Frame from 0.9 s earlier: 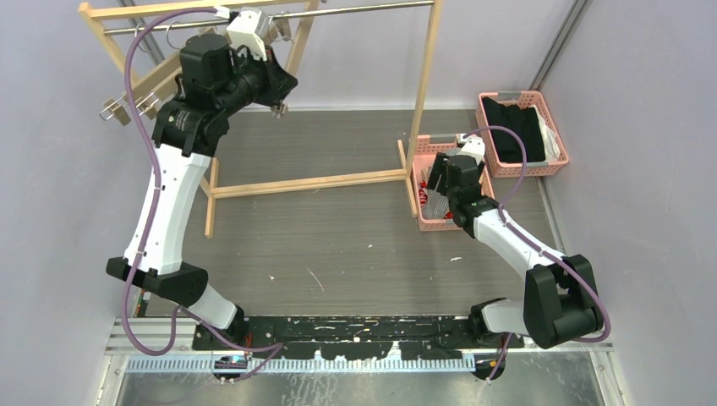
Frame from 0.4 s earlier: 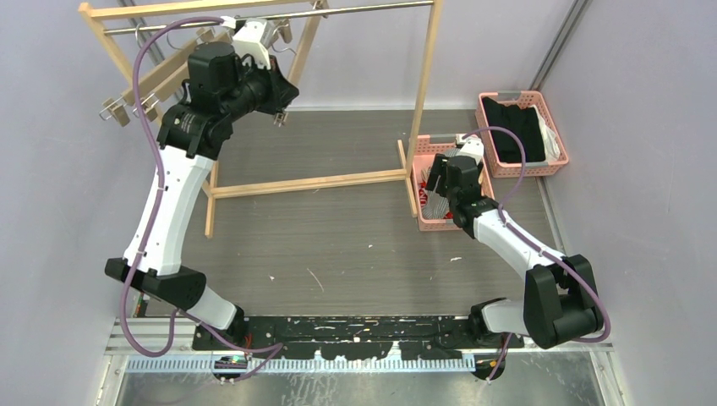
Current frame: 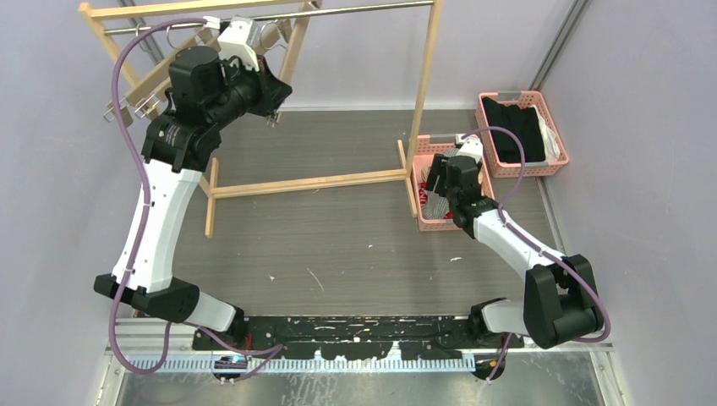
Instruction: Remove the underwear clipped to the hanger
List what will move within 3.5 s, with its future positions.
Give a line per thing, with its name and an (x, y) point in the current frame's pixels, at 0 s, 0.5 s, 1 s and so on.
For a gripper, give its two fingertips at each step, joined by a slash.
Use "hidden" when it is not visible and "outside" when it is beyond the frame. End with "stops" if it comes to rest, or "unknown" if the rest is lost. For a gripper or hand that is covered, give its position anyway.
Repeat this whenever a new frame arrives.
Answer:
wooden clip hanger: (291, 59) (295, 52) (297, 46) (286, 59) (280, 61) (277, 61) (273, 63) (268, 64)
robot's left gripper: (285, 87)/(288, 87) (289, 78)/(292, 78) (292, 67)/(297, 68) (287, 76)/(302, 78) (254, 67)/(278, 71) (235, 86)/(261, 91) (116, 164)/(149, 158) (153, 207)/(184, 199)
robot's right gripper: (432, 175)/(456, 180) (431, 178)/(455, 182) (431, 178)/(455, 182) (434, 172)/(459, 177) (442, 167)/(471, 172) (456, 164)/(489, 173) (484, 156)/(520, 172) (503, 162)/(537, 182)

